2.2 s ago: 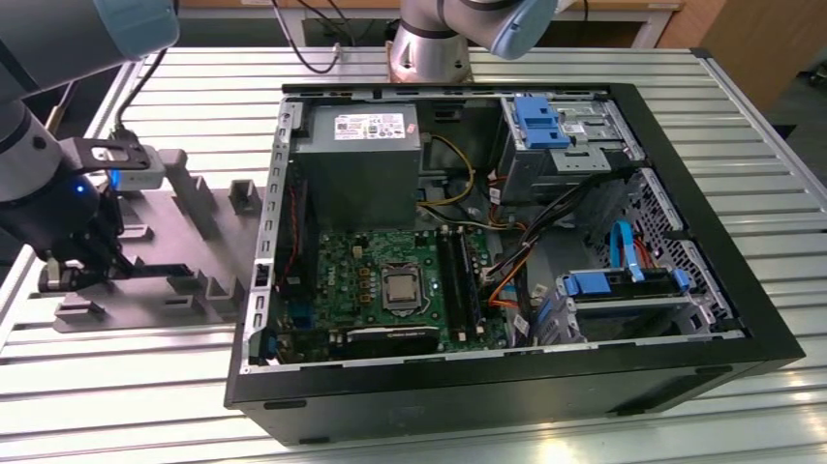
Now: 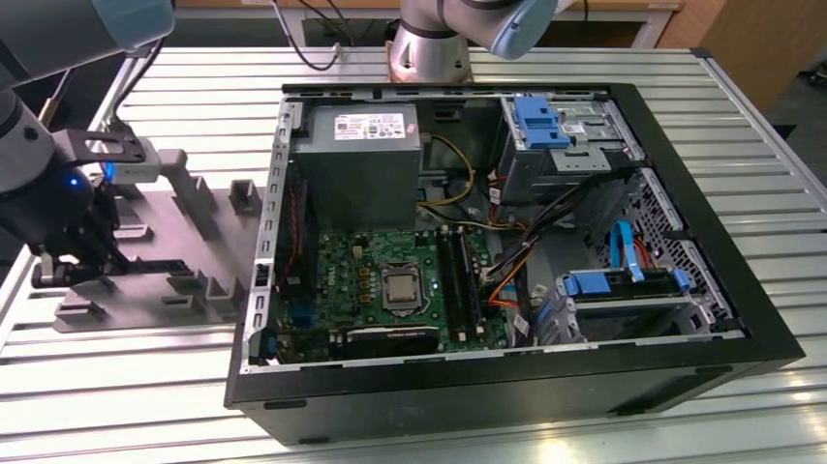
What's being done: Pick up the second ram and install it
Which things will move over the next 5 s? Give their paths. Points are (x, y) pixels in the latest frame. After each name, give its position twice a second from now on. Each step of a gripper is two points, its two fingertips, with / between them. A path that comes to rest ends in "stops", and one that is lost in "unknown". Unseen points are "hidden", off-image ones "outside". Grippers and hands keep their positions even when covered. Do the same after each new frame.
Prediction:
RAM stick: (114, 268) (112, 266) (110, 265) (110, 264) (109, 263) (108, 263) (108, 262) (107, 261) (106, 260) (103, 259) (100, 256)

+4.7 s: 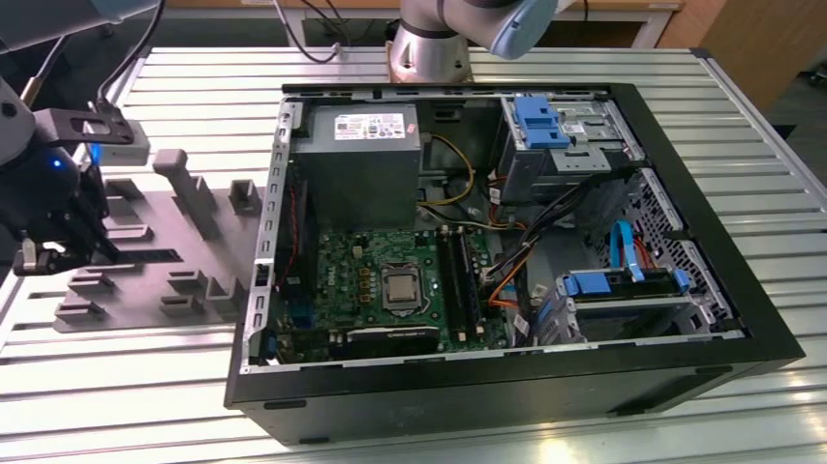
RAM stick: (102, 258) (99, 255) (97, 253) (94, 250) (92, 247) (89, 245) (85, 241) (82, 238) (79, 235) (76, 231) (73, 228)
gripper: (114, 264)/(113, 267) (112, 262)/(111, 265) (110, 260)/(109, 263) (108, 258)/(107, 261) (106, 255)/(104, 259) (103, 252)/(102, 256) (99, 249)/(98, 253) (96, 246)/(94, 249) (92, 242)/(91, 246) (89, 240)/(88, 243) (86, 237)/(85, 240)

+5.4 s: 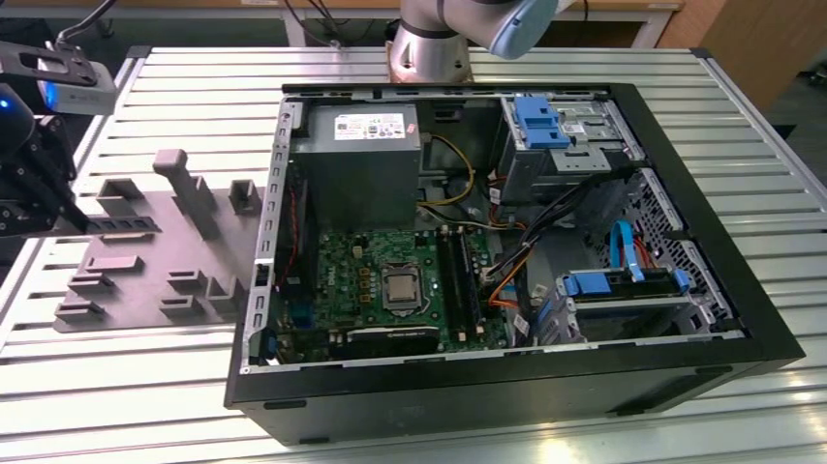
RAM stick: (71, 226) (68, 223) (65, 220) (62, 217) (61, 216) (60, 215) (57, 211) (54, 208) (50, 202) (46, 197) (42, 192)
gripper: (84, 235)/(83, 238) (81, 232)/(80, 235) (78, 229)/(77, 232) (75, 226)/(74, 230) (74, 225)/(73, 229) (76, 225)/(75, 229) (76, 225)/(74, 228) (71, 219)/(69, 223) (65, 214)/(63, 218) (60, 209)/(58, 213) (55, 204)/(53, 208)

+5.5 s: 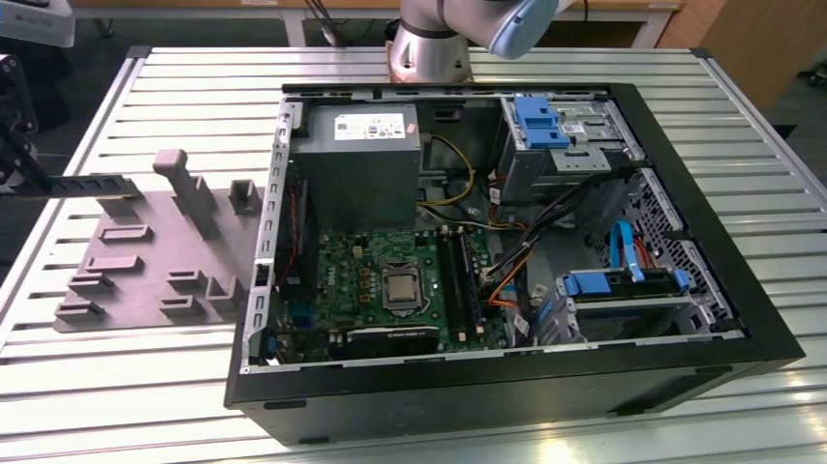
RAM stick: (37, 187) (32, 182) (27, 176) (22, 171) (17, 165) (11, 159) (6, 152) stops
gripper: (49, 199)/(47, 203) (44, 194)/(42, 197) (38, 188)/(37, 192) (34, 184)/(32, 188) (28, 178)/(26, 182) (22, 171)/(20, 175) (14, 164)/(12, 168) stops

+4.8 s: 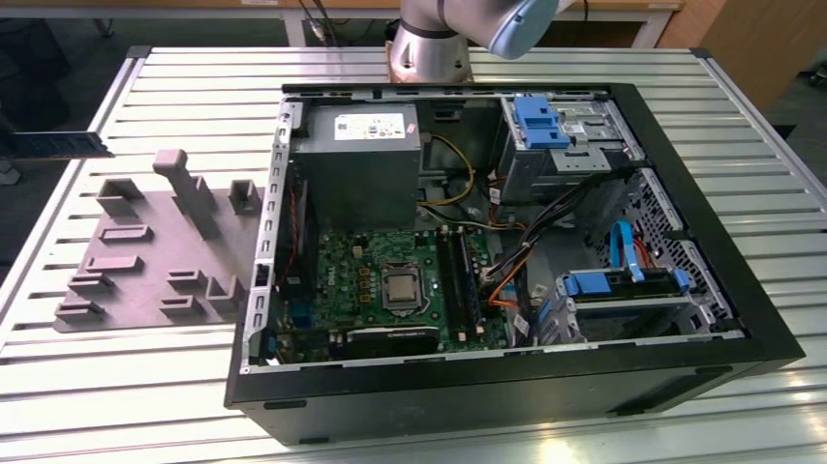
RAM stick: (4, 146) (7, 146) (10, 146) (12, 146) (15, 146) (18, 146) (20, 146) (23, 146) (26, 146) stops
gripper: (18, 161)/(15, 166) (20, 161)/(18, 165) (24, 161)/(22, 165) (27, 161)/(25, 165) (30, 161)/(27, 165) (32, 161)/(30, 165) (35, 161)/(33, 165) (38, 161)/(36, 165) (41, 161)/(39, 165) (45, 161)/(43, 165) (48, 161)/(46, 165)

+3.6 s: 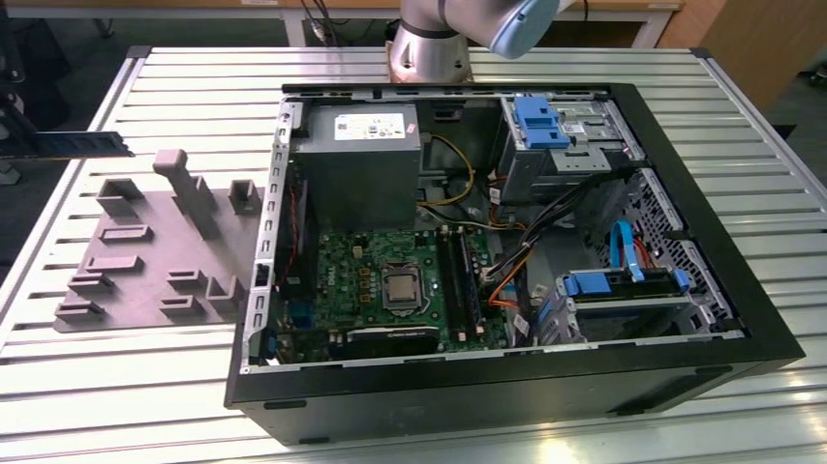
RAM stick: (23, 146) (26, 146) (29, 146) (32, 146) (35, 146) (38, 146) (41, 146) (44, 146) (47, 146) stops
gripper: (38, 161)/(36, 165) (42, 161)/(39, 165) (45, 161)/(43, 165) (49, 161)/(47, 165) (52, 161)/(50, 164) (55, 160)/(53, 164) (58, 160)/(56, 164) (60, 160)/(59, 164) (63, 160)/(61, 164) stops

